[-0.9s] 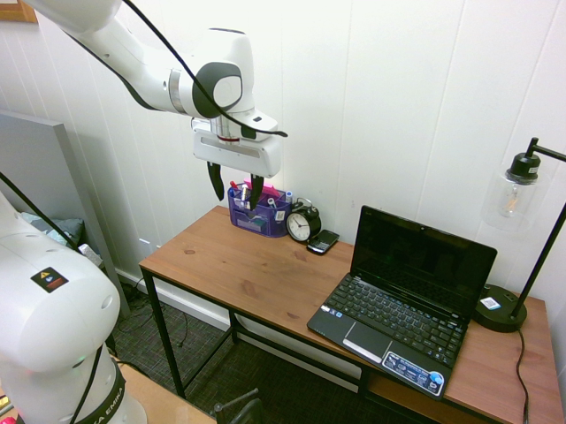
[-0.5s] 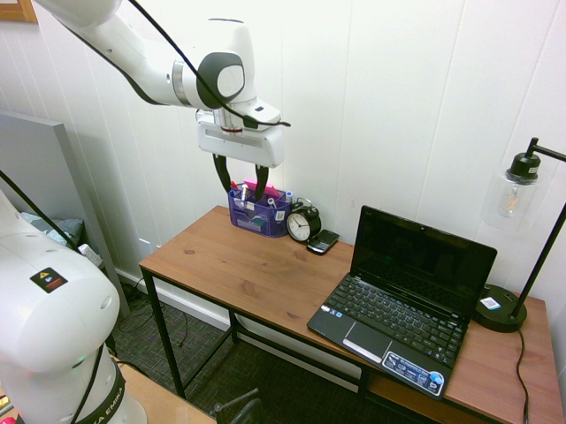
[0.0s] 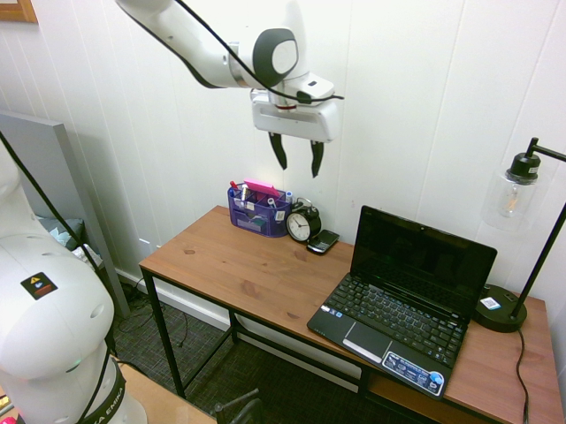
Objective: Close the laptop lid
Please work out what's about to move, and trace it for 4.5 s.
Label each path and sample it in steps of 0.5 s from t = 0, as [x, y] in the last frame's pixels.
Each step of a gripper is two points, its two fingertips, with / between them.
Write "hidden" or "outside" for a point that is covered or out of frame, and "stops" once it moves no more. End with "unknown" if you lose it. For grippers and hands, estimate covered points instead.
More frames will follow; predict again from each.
black laptop: [405, 301] [405, 301] [405, 301] [405, 301] [405, 301] [404, 303] [400, 310] [392, 327] [389, 333] [389, 333]
gripper: [319, 174]/[291, 167] [384, 185]/[356, 175] [425, 200]/[398, 187] [431, 222]/[405, 206] [424, 237]/[408, 226] [416, 246]/[413, 244] [409, 261]/[409, 261] [396, 296]/[396, 296] [387, 322]/[387, 322] [393, 316]/[393, 316]

